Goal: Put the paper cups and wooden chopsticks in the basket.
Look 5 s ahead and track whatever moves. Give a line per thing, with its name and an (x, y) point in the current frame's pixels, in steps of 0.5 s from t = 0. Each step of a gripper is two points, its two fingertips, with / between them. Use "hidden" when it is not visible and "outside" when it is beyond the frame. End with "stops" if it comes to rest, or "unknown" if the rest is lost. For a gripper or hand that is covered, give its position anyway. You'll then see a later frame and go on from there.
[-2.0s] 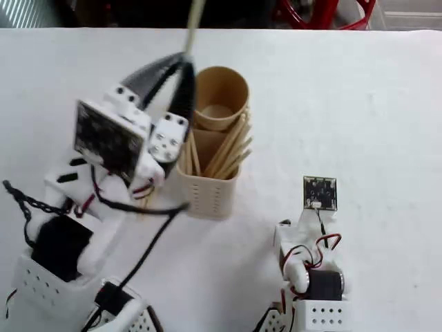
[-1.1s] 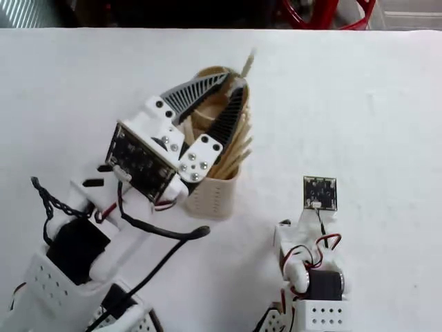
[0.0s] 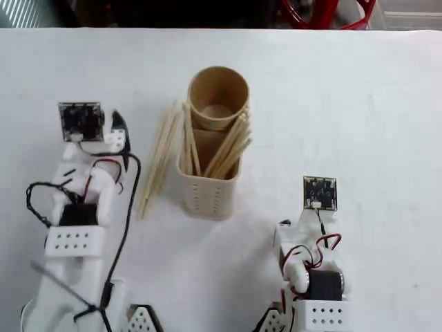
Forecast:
wooden chopstick: (152, 160) (152, 160) (152, 160) (152, 160) (152, 160) (148, 159) (144, 159) (141, 154) (139, 147) (124, 96) (169, 63)
wooden chopstick: (157, 163) (157, 163) (156, 163) (155, 163) (155, 163) (151, 162) (148, 162) (145, 157) (142, 150) (128, 100) (173, 66)
left gripper: (93, 111)/(115, 110) (119, 142)/(137, 144) (128, 148)/(145, 151) (138, 154)/(153, 157) (147, 160)/(161, 164) (145, 160)/(156, 163) (143, 160)/(150, 162) (141, 155)/(147, 157) (138, 149)/(144, 150) (123, 108)/(132, 109) (166, 65)/(178, 71)

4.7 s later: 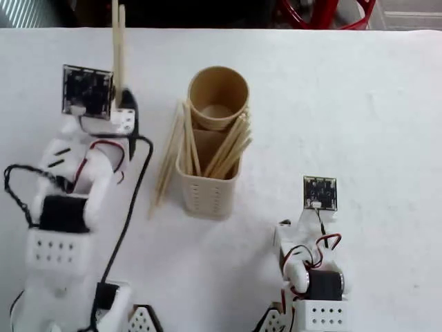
wooden chopstick: (117, 71) (204, 57) (213, 56) (214, 59) (215, 79) (219, 142) (217, 149) stops
wooden chopstick: (122, 76) (208, 59) (218, 59) (218, 62) (219, 83) (223, 145) (222, 149) stops
left gripper: (115, 89)/(126, 89) (200, 49)/(213, 59) (211, 52)/(223, 62) (211, 56)/(223, 65) (211, 58)/(225, 67) (185, 57)/(202, 66) (122, 76)/(138, 79) (110, 127)/(128, 127) (130, 144)/(151, 146) (136, 148)/(160, 151) (146, 153)/(166, 157)

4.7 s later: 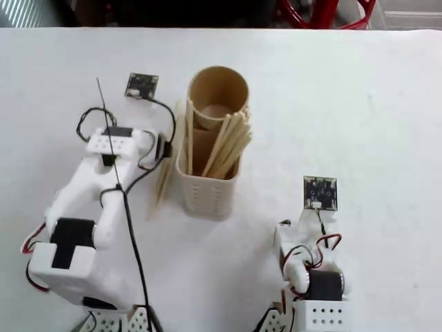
wooden chopstick: (166, 154) (166, 154) (166, 154) (156, 152) (150, 152) (148, 152) (147, 153) (145, 154) (152, 106) (184, 72) (226, 78)
wooden chopstick: (164, 167) (164, 167) (164, 167) (154, 165) (149, 163) (149, 163) (151, 163) stops
wooden chopstick: (171, 156) (170, 156) (169, 156) (160, 156) (155, 156) (156, 157) (157, 157) stops
left gripper: (141, 149)/(164, 154) (149, 155)/(167, 159) (157, 160)/(170, 164) (148, 160)/(162, 162) (137, 149)/(153, 151) (138, 148)/(150, 150) (140, 151)/(149, 152) (143, 154)/(148, 155) (148, 110)/(154, 111) (180, 75)/(186, 78) (213, 61)/(220, 66)

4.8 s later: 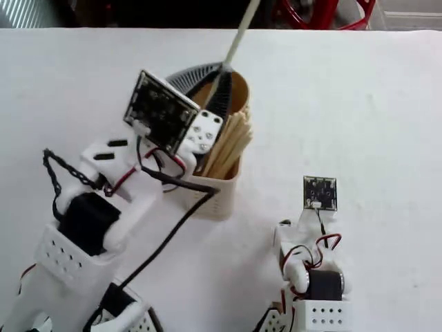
wooden chopstick: (227, 65) (224, 97) (222, 128) (221, 147) stops
wooden chopstick: (153, 163) (153, 163) (153, 163) (153, 163) (153, 163) (153, 163) (152, 163) (151, 163) (140, 152) (129, 140) (178, 96)
left gripper: (222, 63)/(229, 68) (198, 58)/(206, 64) (174, 54)/(184, 59) (157, 65)/(168, 71) (150, 100)/(163, 105) (144, 135)/(158, 140) (144, 153)/(155, 156) (149, 158)/(155, 160) (138, 147)/(144, 149) (128, 136)/(133, 138) (175, 91)/(181, 95)

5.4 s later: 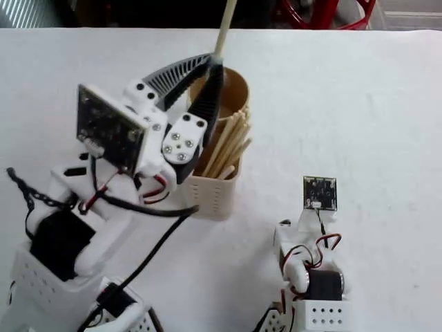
wooden chopstick: (216, 61) (219, 95) (225, 148) stops
wooden chopstick: (166, 160) (166, 160) (166, 160) (166, 160) (166, 160) (166, 160) (164, 160) (161, 160) (162, 132) (187, 84) (245, 69)
left gripper: (213, 55)/(220, 60) (214, 55)/(223, 62) (189, 51)/(203, 59) (143, 71)/(159, 76) (126, 138)/(142, 140) (142, 153)/(157, 156) (154, 164)/(165, 167) (156, 167)/(162, 168) (156, 143)/(161, 145) (179, 97)/(185, 100) (240, 67)/(246, 73)

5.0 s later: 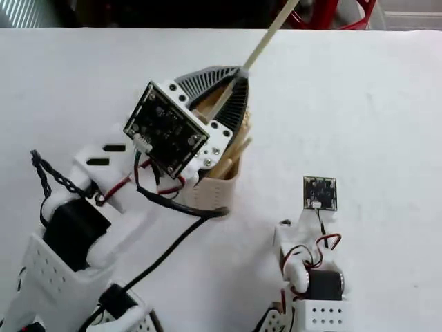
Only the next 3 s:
wooden chopstick: (245, 69) (262, 77) (234, 138) (227, 152) stops
left gripper: (240, 67)/(246, 73) (238, 66)/(248, 76) (227, 66)/(237, 76) (194, 104)/(204, 111) (154, 151)/(165, 156) (115, 199)/(126, 201) (115, 199)/(126, 201)

